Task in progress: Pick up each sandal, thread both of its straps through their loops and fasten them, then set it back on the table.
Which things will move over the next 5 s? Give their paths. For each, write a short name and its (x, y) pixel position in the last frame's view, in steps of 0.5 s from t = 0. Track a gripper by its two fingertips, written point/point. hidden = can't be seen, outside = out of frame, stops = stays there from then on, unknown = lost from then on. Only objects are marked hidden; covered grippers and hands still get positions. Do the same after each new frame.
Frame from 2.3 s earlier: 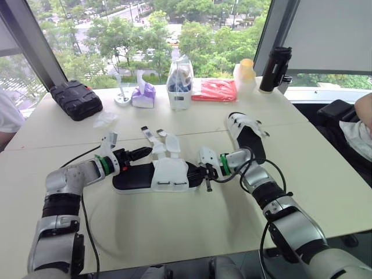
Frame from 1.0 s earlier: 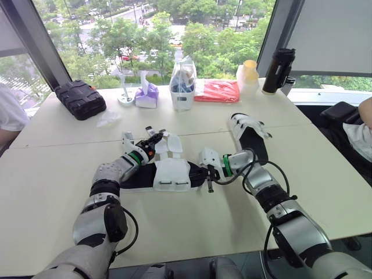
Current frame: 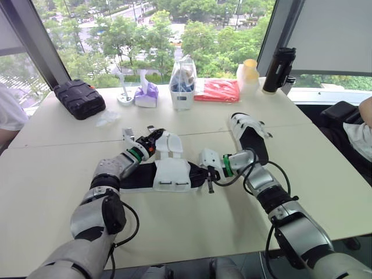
left gripper: (163, 130)/(160, 129) (164, 131)/(161, 129) (164, 130)/(161, 129) (183, 148)/(181, 147) (173, 173)/(172, 171) (159, 192)/(158, 184) (152, 200)/(149, 178) (151, 205)/(145, 183) (160, 206)/(152, 200) (169, 204)/(164, 203) (166, 189)/(163, 189)

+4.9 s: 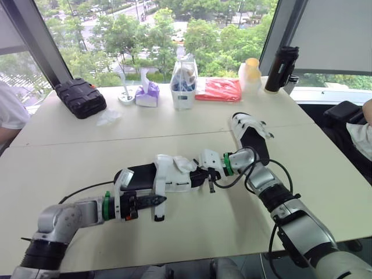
left gripper: (167, 198)/(164, 198) (163, 153)/(161, 153) (173, 160)/(171, 160) (171, 164)/(169, 163) (172, 171)/(170, 170) (169, 185)/(166, 183) (167, 198)/(163, 191) (167, 211)/(160, 195) (174, 213)/(165, 194) (177, 201)/(176, 198) (169, 238)/(168, 235)

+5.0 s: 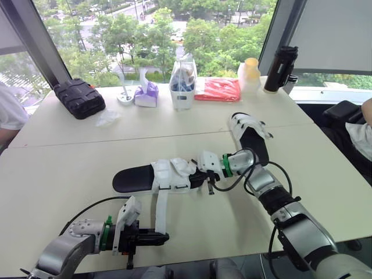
left gripper: (169, 238)/(168, 235) (170, 201)/(169, 199) (173, 175)/(171, 178) (171, 158)/(164, 159) (163, 148)/(157, 145) (160, 148)/(158, 145) (165, 142)/(161, 139) (169, 132)/(166, 130) (169, 132)/(166, 130) (168, 136)/(165, 135) (169, 141)/(166, 139)

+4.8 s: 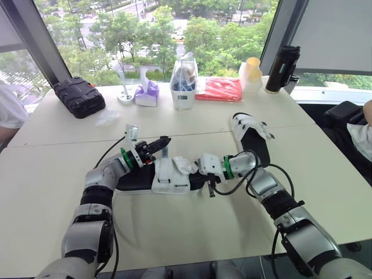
left gripper: (171, 139)/(168, 137) (166, 144)/(162, 141) (161, 149)/(156, 146) (156, 155)/(149, 151) (166, 162)/(161, 156) (177, 170)/(173, 162) (187, 177)/(185, 167) (189, 176)/(188, 168) (192, 174)/(190, 169) (192, 173)/(191, 170) (184, 172)/(183, 170)

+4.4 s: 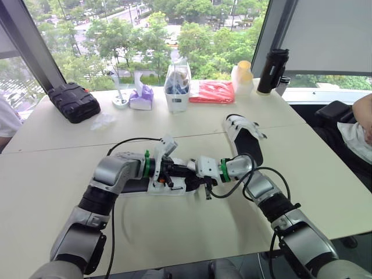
left gripper: (194, 173)/(192, 170) (186, 173)/(185, 170) (178, 172)/(177, 169) (175, 164)/(174, 162) (176, 171)/(174, 169) (171, 167)/(168, 179) (158, 186)/(151, 171) (167, 204)/(160, 186) (180, 210)/(173, 195) (181, 201)/(177, 195) (181, 176)/(178, 175)

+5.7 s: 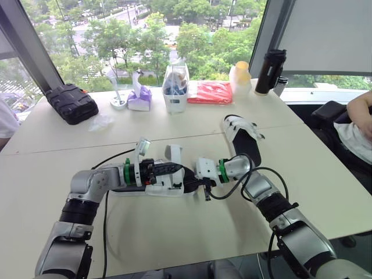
left gripper: (183, 166)/(181, 166) (181, 169)/(178, 168) (180, 171)/(178, 170) (181, 181)/(179, 180) (178, 194)/(175, 186) (171, 208)/(167, 189) (169, 220)/(164, 193) (180, 222)/(174, 198) (178, 226)/(174, 213) (176, 221)/(175, 217) (178, 184)/(176, 183)

